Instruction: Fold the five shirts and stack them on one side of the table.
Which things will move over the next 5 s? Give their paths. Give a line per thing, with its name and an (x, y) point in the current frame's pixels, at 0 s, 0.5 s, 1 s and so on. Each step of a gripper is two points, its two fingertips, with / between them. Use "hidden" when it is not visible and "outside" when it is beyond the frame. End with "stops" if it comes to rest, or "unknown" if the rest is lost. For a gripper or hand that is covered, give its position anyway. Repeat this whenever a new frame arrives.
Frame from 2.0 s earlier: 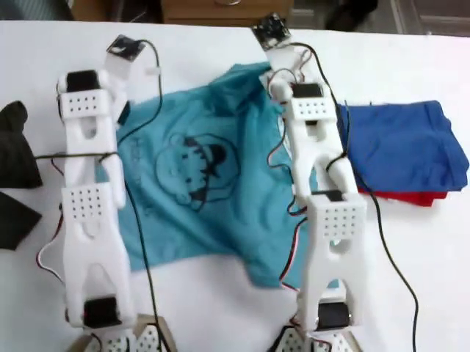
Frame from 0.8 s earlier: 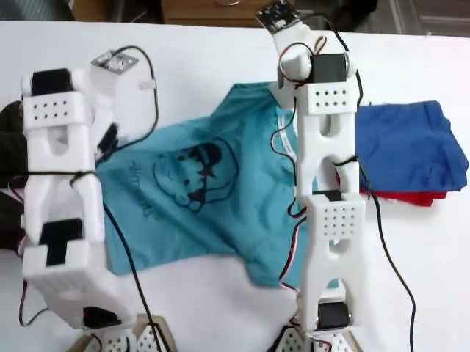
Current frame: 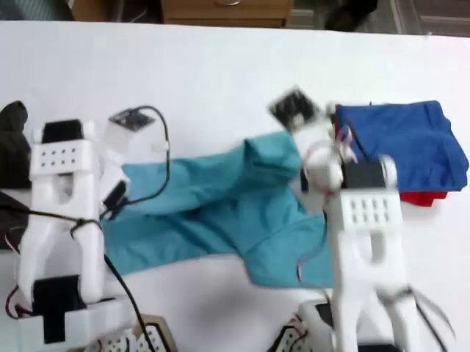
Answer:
left gripper: (104, 219)/(98, 216) (113, 241)/(107, 238) (119, 255)/(113, 252) (127, 259)/(112, 252) (120, 229)/(101, 222) (114, 212)/(96, 207) (109, 201)/(93, 198) (104, 191)/(90, 188) (103, 199)/(92, 197) (103, 213)/(96, 209) (106, 204)/(100, 201)
right gripper: (311, 205)/(316, 202) (313, 237)/(318, 234) (319, 264)/(324, 260) (320, 270)/(332, 260) (309, 244)/(325, 232) (304, 218)/(320, 206) (301, 193)/(317, 182) (297, 169)/(314, 159) (298, 166)/(310, 158) (301, 168)/(307, 164) (302, 176)/(307, 173)

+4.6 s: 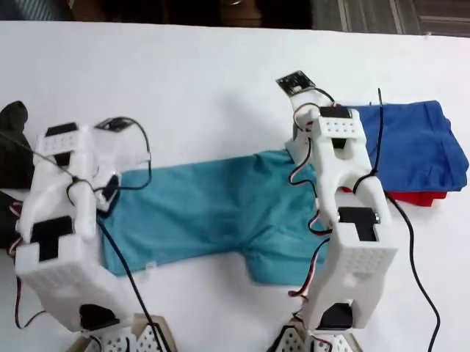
left gripper: (103, 216)/(97, 212) (106, 202)/(100, 198) (110, 188)/(104, 185) (117, 188)/(109, 185) (126, 232)/(118, 229) stops
right gripper: (301, 168)/(306, 165) (302, 178)/(307, 175) (302, 188)/(308, 184) (298, 213)/(305, 208) (283, 244)/(292, 238) (273, 259)/(283, 249) (274, 270)/(289, 255) (278, 281)/(293, 262) (277, 279)/(291, 258) (267, 259)/(285, 242) (270, 260)/(286, 243)

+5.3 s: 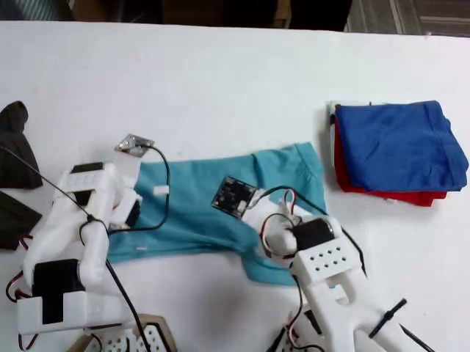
teal T-shirt: (223, 210) (223, 210) (223, 210) (223, 210) (223, 210) (223, 210) (222, 210) (216, 203) (210, 198) (207, 197) (206, 197)
right gripper: (272, 264)/(286, 245) (272, 271)/(286, 251) (273, 277)/(286, 257) (275, 284)/(288, 264) (284, 294)/(293, 272) (289, 292)/(293, 280) (287, 280)/(289, 274) (286, 242)/(288, 236) (279, 199)/(281, 193) (285, 174)/(290, 167) (300, 193)/(309, 180)

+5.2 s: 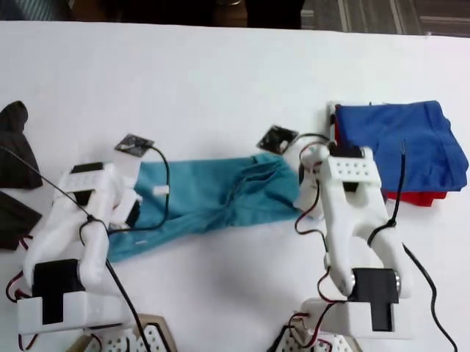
left gripper: (126, 232)/(118, 229) (126, 232)/(118, 229) (126, 232)/(118, 229) (126, 232)/(118, 229) (123, 230)/(111, 224) (117, 212)/(93, 208) (118, 213)/(84, 213) (121, 215)/(85, 219) (127, 217)/(90, 223) (132, 215)/(107, 220) (116, 209)/(109, 210)
right gripper: (305, 210)/(316, 194) (313, 202)/(321, 192) (321, 200)/(329, 191) (335, 242)/(344, 235) (336, 260)/(344, 254) stops

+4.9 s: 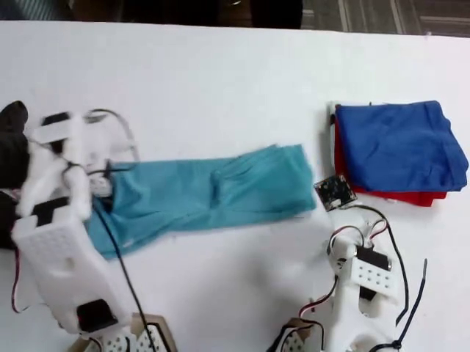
teal T-shirt: (198, 195) (205, 194) (212, 192) (218, 191) (219, 189) (219, 189) (220, 190) stops
left gripper: (109, 211)/(101, 212) (144, 202)/(138, 201) (180, 193)/(174, 191) (214, 186)/(209, 182) (230, 181)/(225, 177) (218, 179)/(213, 175) (230, 199)/(225, 195) (221, 195)/(215, 191) (205, 184)/(198, 180) (188, 171)/(181, 168) (177, 186)/(170, 183)
right gripper: (335, 263)/(344, 257) (336, 263)/(345, 257) (337, 263)/(346, 258) (338, 263)/(347, 259) (338, 263)/(347, 259) (338, 263)/(347, 259) (338, 263)/(347, 259) (338, 263)/(347, 259) (338, 263)/(347, 259) (338, 263)/(347, 259) (317, 237)/(326, 232)

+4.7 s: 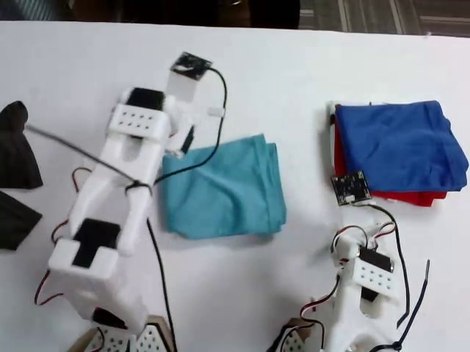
left gripper: (180, 164)/(173, 161) (175, 205)/(168, 202) (169, 237)/(162, 234) (158, 239)/(150, 237) (131, 223)/(123, 223) (122, 223)/(115, 224) stops
right gripper: (338, 263)/(347, 259) (298, 214)/(308, 209) (265, 174)/(275, 169) (250, 162)/(261, 158) (255, 171)/(268, 166) (243, 179)/(263, 172) (244, 187)/(267, 178) (248, 186)/(269, 178) (248, 187)/(268, 179) (248, 189)/(268, 181) (245, 193)/(264, 183)

